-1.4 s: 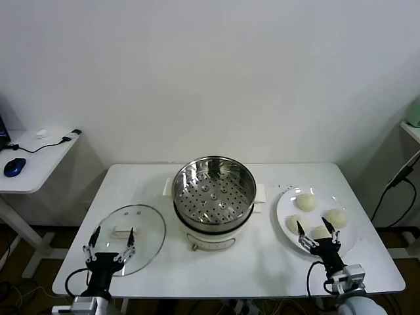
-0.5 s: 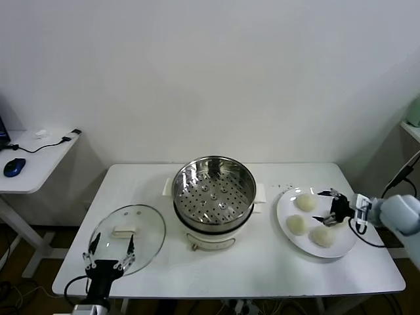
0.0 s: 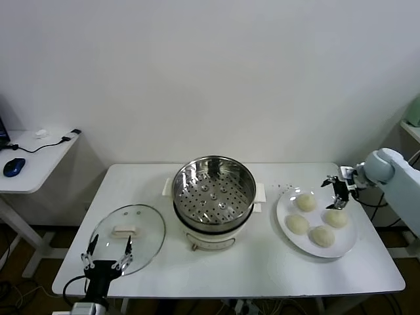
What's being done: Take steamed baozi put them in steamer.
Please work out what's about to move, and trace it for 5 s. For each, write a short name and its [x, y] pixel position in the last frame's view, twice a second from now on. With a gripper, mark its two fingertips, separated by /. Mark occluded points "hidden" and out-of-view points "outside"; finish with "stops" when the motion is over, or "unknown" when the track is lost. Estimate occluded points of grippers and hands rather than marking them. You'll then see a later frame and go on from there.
white baozi: [306, 202] [305, 202] [304, 202] [303, 202] [304, 201] [289, 167] [240, 142] [215, 165] [213, 179] stops
robot's left gripper: [96, 235]/[128, 236] [95, 236]/[126, 237] [96, 238]/[127, 239] [96, 238]/[126, 240] [95, 240]/[126, 241] [96, 240]/[127, 241] [96, 242]/[126, 244] [93, 244]/[124, 246] [95, 246]/[126, 248] [96, 247]/[126, 249] [99, 245]/[130, 247]
robot's right gripper: [322, 186]/[326, 207] [310, 189]/[316, 208] [305, 191]/[310, 210] [306, 196]/[310, 209] [306, 192]/[310, 203] [277, 152]/[287, 162] [225, 143]/[240, 147] [208, 168]/[222, 168] [207, 181]/[221, 180] [206, 173]/[229, 173] [233, 143]/[254, 157]

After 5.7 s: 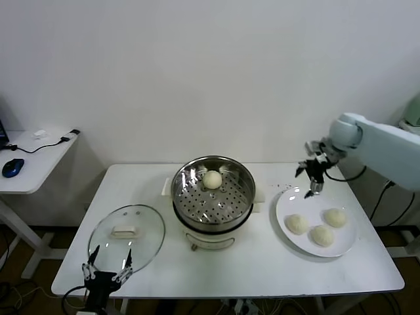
white baozi: [297, 224] [297, 224] [296, 224] [296, 220] [283, 210] [248, 198] [213, 186] [198, 185] [196, 192] [195, 197] [195, 197]
robot's left gripper: [98, 246]/[129, 249] [97, 250]/[128, 253] [97, 251]/[128, 254] [97, 253]/[128, 256] [100, 251]/[131, 254] [107, 250]/[137, 254] [102, 251]/[133, 254] [101, 253]/[131, 256] [100, 255]/[131, 258] [100, 254]/[131, 257] [98, 252]/[129, 255]
robot's right gripper: [302, 185]/[309, 206] [298, 211]/[304, 232] [296, 214]/[301, 233] [297, 215]/[301, 229] [289, 180]/[292, 194] [242, 149]/[244, 162] [205, 168]/[207, 182] [196, 187]/[198, 201] [196, 183]/[198, 204] [230, 161]/[235, 182] [289, 179]/[296, 201]

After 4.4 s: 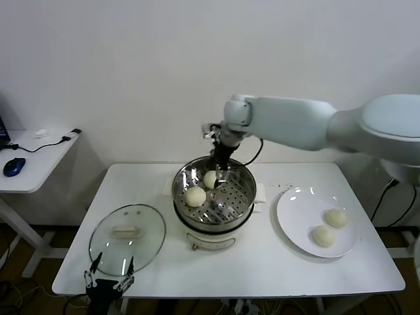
white baozi: [323, 236] [323, 236] [323, 236] [323, 236] [322, 235] [316, 223] [299, 192] [274, 159] [228, 175] [218, 204] [215, 213]
robot's left gripper: [101, 254]/[131, 257] [98, 252]/[129, 255] [98, 253]/[129, 256] [96, 256]/[127, 259] [96, 258]/[127, 261] [96, 259]/[127, 263] [97, 262]/[128, 265] [97, 261]/[128, 265] [101, 253]/[132, 257] [98, 256]/[129, 259] [98, 258]/[129, 261]
robot's right gripper: [219, 163]/[224, 184] [278, 173]/[285, 194] [315, 203]/[322, 226] [321, 221]/[329, 243] [322, 227]/[329, 247] [323, 229]/[329, 244] [309, 204]/[319, 217] [260, 154]/[276, 160] [217, 177]/[234, 178] [209, 206]/[226, 205] [205, 213]/[227, 212]

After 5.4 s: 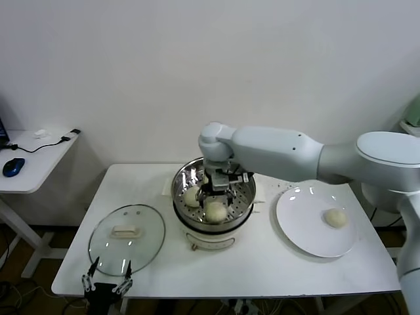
white baozi: [336, 218] [336, 218] [336, 218] [336, 218] [336, 218] [337, 217] [326, 205] [299, 175] [262, 155] [235, 169] [232, 188]
robot's right gripper: [204, 204]/[230, 204] [235, 164]/[255, 180] [303, 172]/[312, 194] [340, 195]/[346, 217] [339, 205]/[345, 226] [337, 210]/[341, 226] [338, 210]/[342, 224] [310, 174]/[312, 187] [263, 149]/[265, 163] [238, 164]/[240, 178] [235, 182]/[237, 196]

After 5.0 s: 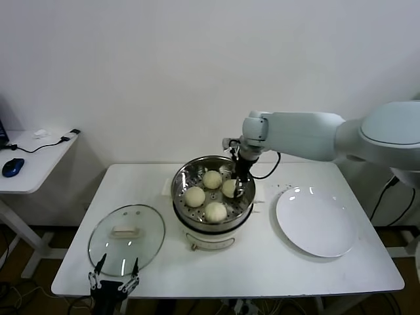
robot's left gripper: [105, 255]/[135, 258] [103, 255]/[134, 259] [102, 253]/[133, 257] [96, 250]/[128, 254] [91, 237]/[123, 242] [87, 223]/[112, 237] [111, 223]/[119, 240] [121, 222]/[125, 239] [122, 212]/[125, 228] [122, 212]/[125, 221] [119, 215]/[120, 216]
robot's right gripper: [235, 182]/[237, 196] [233, 180]/[235, 200] [237, 167]/[239, 187] [245, 144]/[242, 166] [269, 136]/[254, 153] [293, 146]/[274, 157] [322, 173]/[300, 179] [337, 189]/[314, 194] [342, 197]/[318, 202] [342, 202]/[318, 206] [344, 203]/[320, 208]

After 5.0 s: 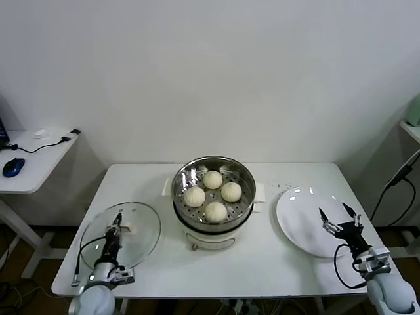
glass lid with white handle: [121, 237] [131, 218] [142, 198] [160, 183] [203, 182] [216, 187] stops
robot's left gripper: [119, 215]/[120, 216] [100, 200]/[101, 201] [104, 171]/[105, 173] [155, 155]/[155, 156] [199, 155]/[199, 157] [211, 160]/[211, 162] [210, 164]/[210, 165] [209, 165]/[209, 169] [206, 163]/[207, 178] [189, 169]/[196, 190] [129, 181]/[151, 197]

